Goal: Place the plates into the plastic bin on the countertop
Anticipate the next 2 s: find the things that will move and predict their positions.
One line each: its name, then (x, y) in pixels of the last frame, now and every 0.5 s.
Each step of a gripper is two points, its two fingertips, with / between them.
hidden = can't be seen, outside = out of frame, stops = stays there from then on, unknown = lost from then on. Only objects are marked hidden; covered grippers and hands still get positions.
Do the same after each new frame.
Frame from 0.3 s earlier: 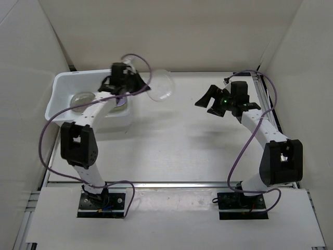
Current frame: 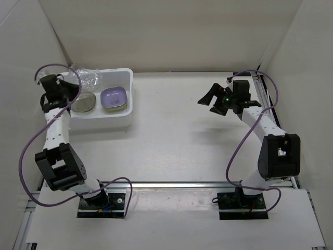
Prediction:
clear plastic plate: (86, 80) (83, 98) (82, 103) (82, 104) hidden
robot's left gripper: (81, 86)/(81, 86) (72, 104)/(72, 104) (75, 112)/(72, 102) (69, 106)/(66, 90) (80, 85)/(90, 70)
robot's right gripper: (199, 102)/(210, 109) (205, 103)/(216, 112) (206, 104)/(218, 113) (208, 104)/(220, 113) (208, 105)/(221, 112)

